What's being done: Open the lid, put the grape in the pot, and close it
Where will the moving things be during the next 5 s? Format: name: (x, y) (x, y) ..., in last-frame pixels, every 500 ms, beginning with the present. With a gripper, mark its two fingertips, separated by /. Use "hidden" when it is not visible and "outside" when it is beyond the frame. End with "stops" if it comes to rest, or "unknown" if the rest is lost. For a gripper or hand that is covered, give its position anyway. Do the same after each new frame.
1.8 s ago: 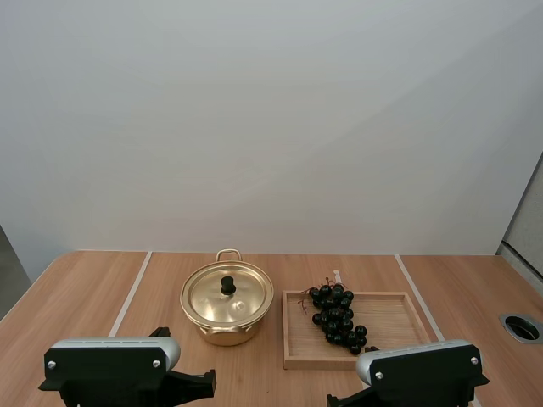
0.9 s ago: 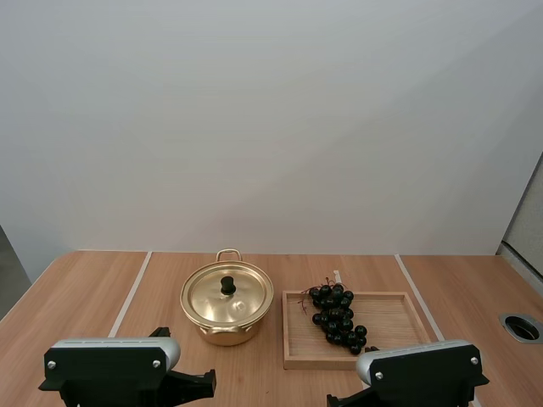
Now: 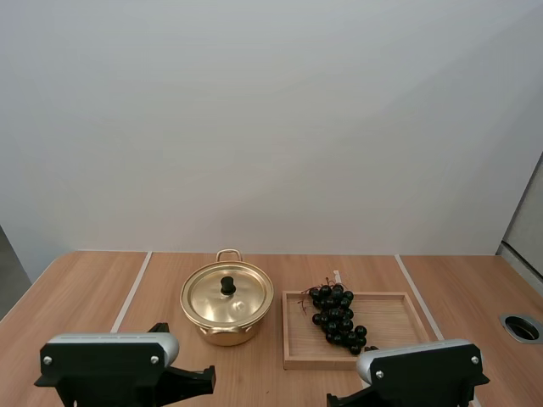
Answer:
gold pot lid with black knob: (227, 294) (227, 294) (227, 294) (227, 294) (227, 294) (227, 294) (227, 294) (227, 294) (227, 294) (223, 252) (211, 153)
robot's left gripper: (163, 337)/(163, 337) (141, 283)/(141, 283) (128, 290)/(151, 294) (111, 284)/(176, 298) (173, 265)/(215, 293) (213, 258)/(241, 281) (219, 268)/(245, 288) (220, 272)/(244, 291) (225, 282)/(241, 294) (227, 234)/(236, 243) (212, 137)/(226, 149)
robot's right gripper: (372, 358)/(372, 358) (389, 282)/(389, 282) (367, 289)/(408, 283) (342, 312)/(399, 303) (327, 299)/(377, 295) (326, 306)/(375, 302) (329, 309)/(378, 303) (329, 309)/(378, 304) (329, 310)/(378, 304) (329, 309)/(379, 303) (319, 294)/(363, 287)

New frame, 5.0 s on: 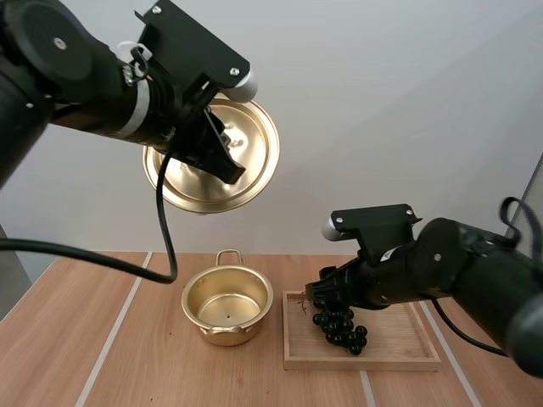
gold pot lid with black knob: (211, 153) (206, 146) (205, 146) (207, 150) (202, 108) (196, 53) (186, 10) (185, 7) (183, 5) (182, 4) (180, 2)
bunch of dark grapes: (336, 317) (336, 317) (336, 316) (334, 310) (316, 290) (295, 267) (247, 261) (231, 284) (229, 294) (228, 299) (227, 304)
robot's left gripper: (212, 137)/(226, 149) (204, 120)/(219, 135) (204, 123)/(220, 138) (205, 128)/(220, 143) (205, 125)/(220, 140) (188, 26)/(210, 44) outside outside outside outside outside
robot's right gripper: (319, 294)/(363, 287) (316, 300)/(353, 296) (316, 313)/(352, 309) (319, 319)/(344, 317) (323, 301)/(346, 298) (291, 265)/(313, 259) (227, 266)/(249, 255) (216, 299)/(236, 287) (210, 303)/(241, 285) (206, 291)/(240, 273) (245, 284)/(246, 284)

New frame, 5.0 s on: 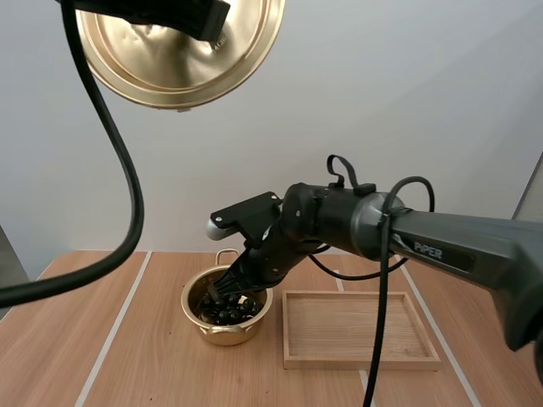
gold pot lid with black knob: (180, 2) (193, 82) (209, 187) (223, 269) (229, 286) (228, 288) (227, 289) (227, 294) stops
robot's left gripper: outside (186, 63)/(204, 77) (219, 178)/(231, 188) (231, 257)/(239, 266) (234, 276)/(242, 285) (232, 274)/(239, 282) (232, 276)/(239, 284) (225, 270)/(247, 292) (215, 216)/(244, 245) (209, 225)/(211, 227) (194, 264)/(194, 264)
robot's right gripper: (245, 284)/(246, 284) (301, 298)/(301, 298) (343, 309)/(343, 309) (347, 311)/(348, 311) (347, 311)/(348, 311) (347, 311)/(348, 311) (347, 311)/(348, 311) (347, 311)/(348, 311) (347, 311)/(348, 311) (347, 311)/(348, 311) (354, 299)/(355, 299)

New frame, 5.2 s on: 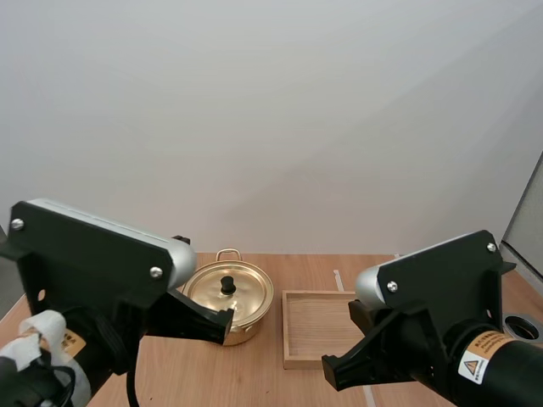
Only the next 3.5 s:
robot's left gripper: (180, 248)/(180, 248) (163, 243)/(163, 243) (167, 259)/(167, 259) (161, 294)/(161, 294) (176, 326)/(176, 326) (175, 342)/(175, 342) stops
robot's right gripper: (355, 312)/(355, 312) (390, 218)/(390, 218) (398, 256)/(398, 255) (385, 312)/(385, 312) (378, 348)/(378, 348) (378, 358)/(378, 358) stops

